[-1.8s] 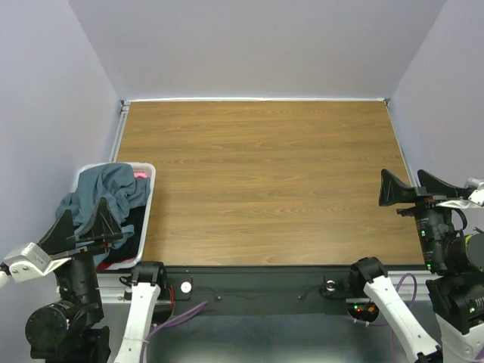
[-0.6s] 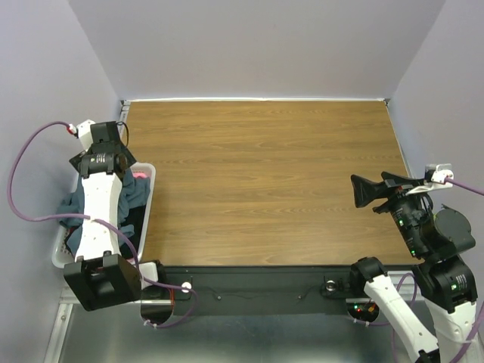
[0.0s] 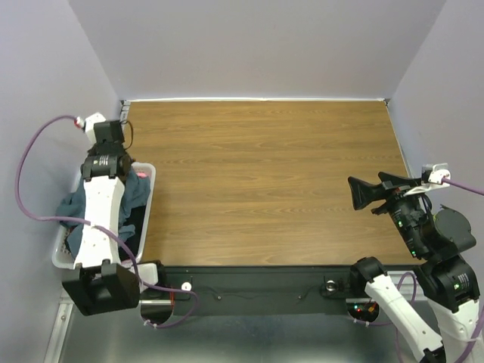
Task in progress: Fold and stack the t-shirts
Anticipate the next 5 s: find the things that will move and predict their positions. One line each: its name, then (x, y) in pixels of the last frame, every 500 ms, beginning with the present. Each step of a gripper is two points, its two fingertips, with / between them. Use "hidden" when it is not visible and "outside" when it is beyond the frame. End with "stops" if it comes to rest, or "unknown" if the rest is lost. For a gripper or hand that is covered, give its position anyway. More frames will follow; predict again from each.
blue-grey t-shirt: (104, 202) (248, 119) (254, 142) (260, 165) (264, 181) (264, 181) (266, 176) (271, 153) stops
robot's left gripper: (118, 164)/(118, 164) (226, 78)/(226, 78) (270, 114)/(280, 115) (222, 129)/(244, 127) (208, 168)/(229, 168) (223, 179)/(243, 182) (243, 182)/(244, 182) (268, 91)/(275, 93) (206, 135)/(227, 135) (216, 195)/(237, 197) (225, 198)/(242, 208)
robot's right gripper: (350, 174)/(378, 170) (350, 176)/(377, 171) (347, 168)/(376, 166) (288, 176)/(310, 173) (301, 196)/(312, 195) (305, 202)/(312, 201) (307, 187)/(307, 187) (312, 114)/(312, 114) (248, 169)/(248, 169) (255, 169)/(268, 169) (304, 169)/(319, 174)

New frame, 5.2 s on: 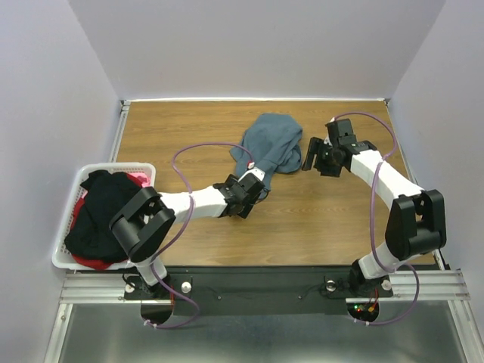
blue-grey t-shirt: (268, 150) (268, 150) (267, 150) (262, 148) (260, 125) (270, 150) (270, 157) stops
robot's left gripper: (225, 198)/(240, 208) (225, 200)/(227, 201) (219, 182)/(219, 182) (201, 153)/(201, 153) (171, 71)/(171, 71) (174, 134)/(174, 134) (190, 150)/(190, 150) (188, 147)/(188, 147) stops
robot's right gripper: (303, 169)/(320, 173) (303, 165)/(320, 170) (291, 166)/(306, 172) (301, 158)/(301, 158) (358, 95)/(358, 95) (362, 123)/(362, 123) (345, 137)/(360, 142) (342, 139)/(353, 148) (334, 139)/(342, 149) (331, 140)/(338, 150) (332, 146)/(335, 150)

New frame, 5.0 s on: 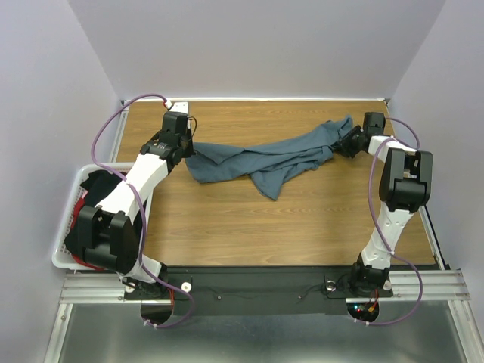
blue-grey t-shirt: (269, 158) (268, 157) (270, 140) (271, 156) (271, 160) (271, 160) (271, 160) (271, 160) (269, 148) (266, 117) (265, 101)
robot's left gripper: (186, 148)/(186, 148) (183, 143)/(183, 143) (179, 113)/(179, 113) (188, 159)/(188, 159) (189, 157)/(189, 157) (189, 157)/(189, 157) (190, 157)/(190, 157) (190, 157)/(190, 157) (189, 156)/(189, 156) (169, 73)/(169, 73) (119, 16)/(119, 16)
robot's right gripper: (332, 146)/(335, 150) (338, 140)/(338, 140) (347, 124)/(347, 124) (337, 168)/(340, 171) (337, 163)/(341, 168) (338, 160)/(342, 166) (337, 160)/(340, 163) (337, 161)/(340, 165) (338, 164)/(338, 164) (375, 77)/(375, 77) (425, 26)/(425, 26)

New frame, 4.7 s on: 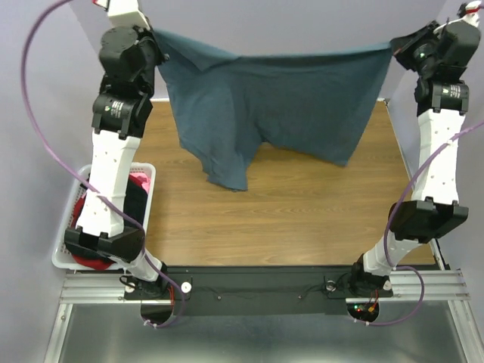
blue-grey t-shirt: (265, 105) (266, 98) (277, 116) (291, 159) (279, 173) (276, 174) (276, 175) (277, 180) (279, 185) stops
robot's left gripper: (149, 32)/(149, 32) (90, 13)/(90, 13) (48, 6)/(48, 6) (181, 78)/(181, 78) (199, 107)/(199, 107) (199, 97)/(199, 97) (198, 118)/(198, 118) (199, 138)/(199, 138) (203, 153)/(203, 153) (220, 172)/(220, 172) (208, 172)/(225, 167)
robot's right gripper: (398, 39)/(398, 39) (455, 20)/(455, 20) outside (389, 83)/(389, 83) (356, 124)/(356, 124) (356, 113)/(356, 113) (358, 113)/(358, 113) (363, 112)/(363, 112) (361, 121)/(361, 121) (361, 123)/(361, 123) (355, 126)/(363, 129)

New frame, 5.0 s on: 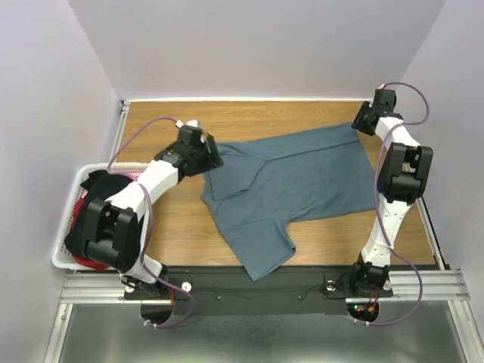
robot's left gripper: (205, 168)/(222, 163) (203, 147)/(214, 141) (210, 146)/(213, 144) (208, 152)/(208, 152) (206, 163)/(206, 163) (204, 165)/(204, 165) (202, 160)/(202, 160) (194, 158)/(199, 155) (210, 147)/(228, 148) (228, 181)/(239, 186) (234, 179)/(240, 183)
robot's right gripper: (355, 126)/(363, 130) (355, 125)/(362, 129) (353, 128)/(360, 132) (353, 128)/(360, 132) (353, 126)/(357, 128) (344, 119)/(346, 120) (345, 128)/(345, 128) (348, 127)/(349, 128) (335, 120)/(348, 128) (315, 159)/(332, 167) (317, 161)/(335, 169)

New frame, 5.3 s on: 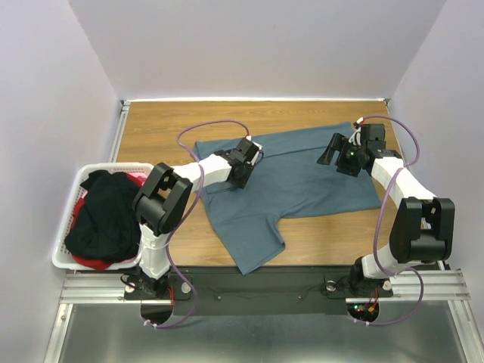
robot's left gripper: (234, 182)/(240, 185) (240, 178)/(240, 178) (246, 185)/(247, 186) (230, 174)/(245, 182) (248, 181)/(258, 191) (245, 179)/(252, 186) (237, 172)/(243, 178) (225, 156)/(234, 161) (240, 161)/(248, 167) (243, 172)/(246, 175) (240, 167)/(248, 175)

